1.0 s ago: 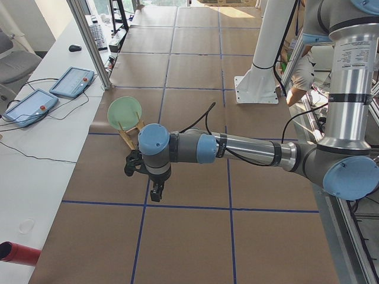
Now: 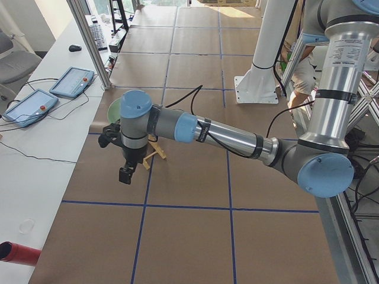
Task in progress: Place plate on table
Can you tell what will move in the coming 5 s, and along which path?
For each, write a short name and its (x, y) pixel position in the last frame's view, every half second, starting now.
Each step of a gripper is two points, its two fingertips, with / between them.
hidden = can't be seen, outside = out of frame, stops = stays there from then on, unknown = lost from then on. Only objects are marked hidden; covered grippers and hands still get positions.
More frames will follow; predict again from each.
light green plate: (124, 113) (124, 113) (124, 113) (124, 113) (124, 113) (123, 112) (121, 108) (121, 99) (143, 92) (165, 84) (179, 99)
black robot gripper: (121, 182)/(129, 183) (114, 154)/(119, 155) (114, 133)/(118, 133) (120, 117)/(124, 115) (122, 114)/(126, 112) (123, 110)/(126, 108) (120, 104)/(123, 102) (119, 91)/(122, 89) (138, 82)/(141, 80) (156, 73)/(161, 71) (171, 89)/(175, 87)

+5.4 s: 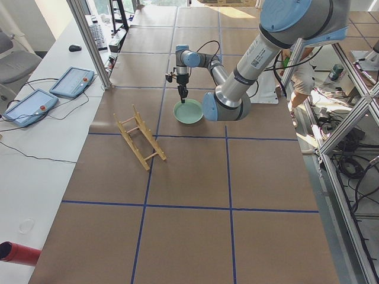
black robot gripper: (182, 102)/(184, 100) (164, 109)/(167, 108) (145, 116)/(149, 117) (134, 132)/(139, 133) (146, 174)/(152, 175) (158, 203)/(164, 204) (168, 208)/(173, 209) stops

